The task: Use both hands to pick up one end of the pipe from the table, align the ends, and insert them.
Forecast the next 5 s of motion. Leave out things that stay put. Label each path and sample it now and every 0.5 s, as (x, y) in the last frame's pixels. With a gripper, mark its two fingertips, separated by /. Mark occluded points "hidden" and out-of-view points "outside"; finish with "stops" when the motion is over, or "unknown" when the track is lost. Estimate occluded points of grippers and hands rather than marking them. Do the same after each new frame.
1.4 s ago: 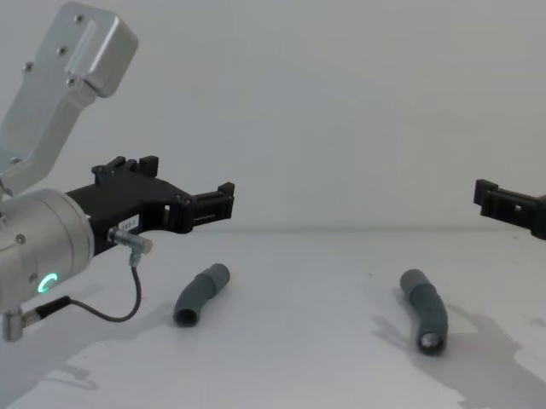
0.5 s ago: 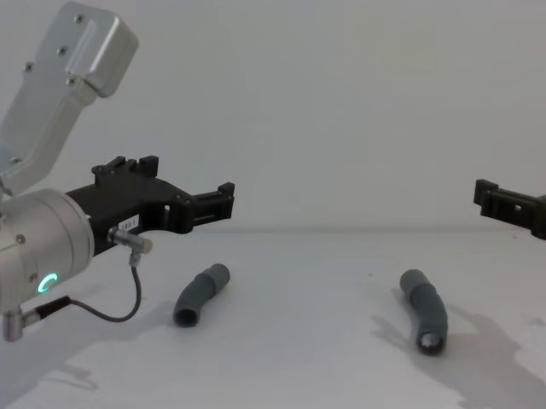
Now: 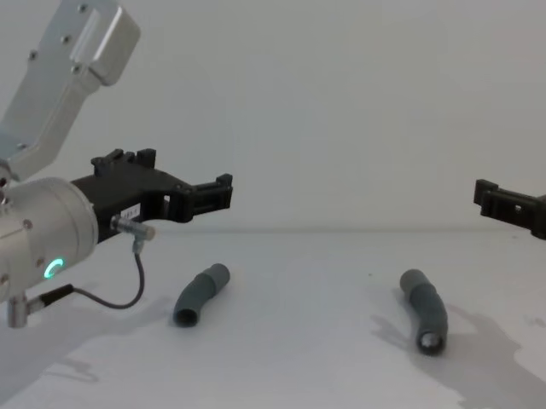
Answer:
robot's left gripper: (154, 154)/(225, 181) (141, 157)/(214, 180) (140, 190)/(212, 211) (143, 208)/(213, 227) (138, 220)/(205, 240) (143, 224)/(206, 244) (160, 237)/(221, 257) (169, 251)/(229, 270) (178, 262)/(237, 281) (185, 274)/(238, 290) (198, 282)/(224, 289)

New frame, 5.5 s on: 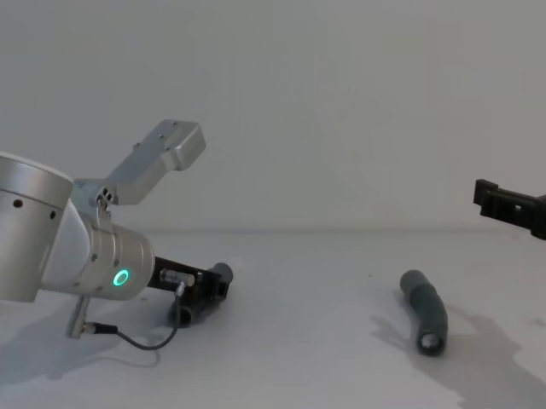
gray corrugated pipe with white connector: (200, 291) (201, 274) (201, 257) (200, 235) (199, 233) (185, 252) (155, 278) (152, 286) (161, 286) (174, 278) (187, 270)
robot's left gripper: (201, 284)/(220, 289) (201, 285)/(221, 290) (205, 262)/(224, 267) (199, 220)/(219, 225) (208, 219)/(226, 227) (203, 241)/(217, 253) (173, 274)/(182, 289) (173, 279)/(180, 294) (186, 282)/(192, 296) (198, 271)/(203, 286) (211, 262)/(215, 277)

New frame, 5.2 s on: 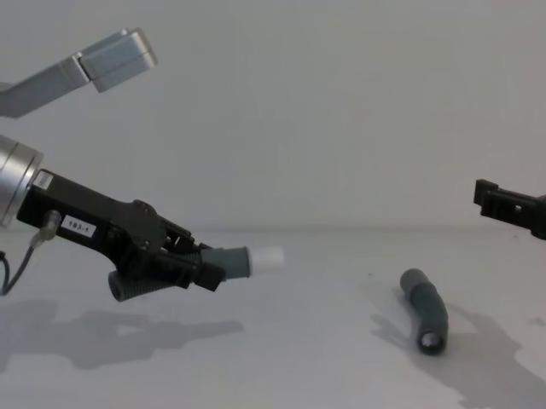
robot's right gripper: (478, 187)/outside (478, 187)/outside (472, 178)/outside (395, 139)/(477, 135) (373, 165)/(456, 160) (380, 205)/(460, 195) (389, 238)/(464, 224) (400, 254)/(473, 240) (409, 270)/(481, 257) (403, 281)/(474, 266) (394, 290)/(462, 273)

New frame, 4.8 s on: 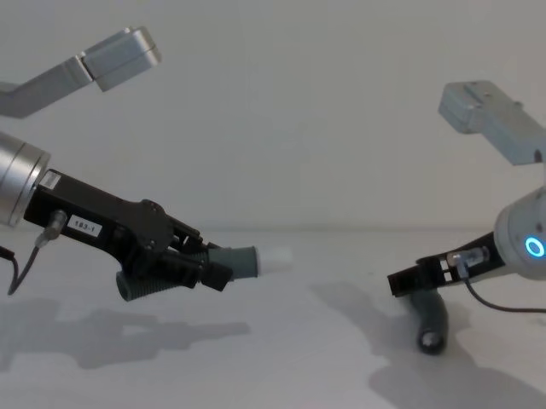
gray corrugated pipe with open socket: (428, 309) (428, 309) (428, 309) (420, 312) (414, 300) (408, 279) (395, 228) (383, 182) (377, 155) (377, 144) (372, 151)
robot's right gripper: (396, 286)/(465, 270) (392, 297)/(459, 279) (394, 303)/(451, 288) (397, 303)/(423, 297) (397, 306)/(413, 303) (389, 277)/(405, 274) (373, 219)/(387, 214) (360, 171)/(371, 164) (354, 146)/(364, 136) (354, 137)/(359, 122) (351, 148)/(353, 130)

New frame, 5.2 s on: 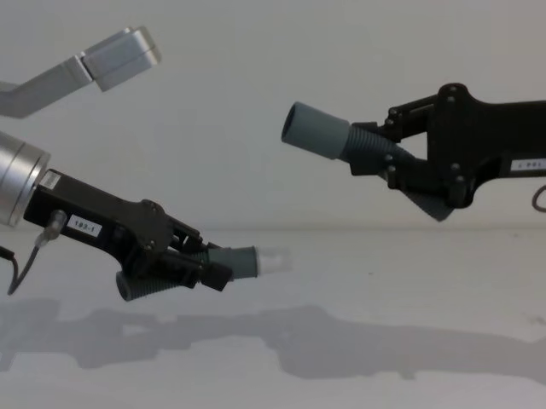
gray corrugated pipe with open socket: (369, 153) (380, 177) (399, 205) (409, 229) (404, 245) (395, 257) (391, 263) (387, 264) stops
robot's right gripper: (349, 156)/(351, 137) (355, 179)/(357, 161) (380, 211)/(380, 192) (390, 235)/(388, 215) (384, 252)/(381, 233) (373, 266)/(371, 246) (370, 271)/(368, 252) (367, 271)/(365, 253) stops

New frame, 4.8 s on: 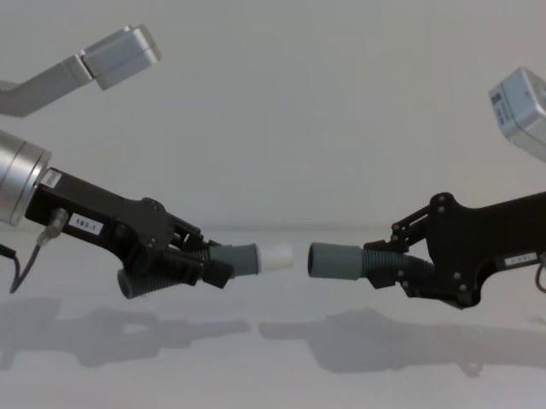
gray corrugated pipe with white connector: (200, 265) (204, 264) (208, 264) (210, 262) (212, 265) (216, 268) (221, 271) (226, 274) (229, 278) (234, 279) (240, 280)
robot's left gripper: (226, 259)/(228, 274) (228, 259)/(231, 274) (232, 260)/(235, 274) (235, 258)/(237, 272) (236, 260)/(239, 274) (240, 264)/(243, 278) (246, 267)/(248, 280) (250, 270)/(253, 284) (252, 275)/(254, 289) (258, 276)/(259, 290) (262, 277)/(263, 290)

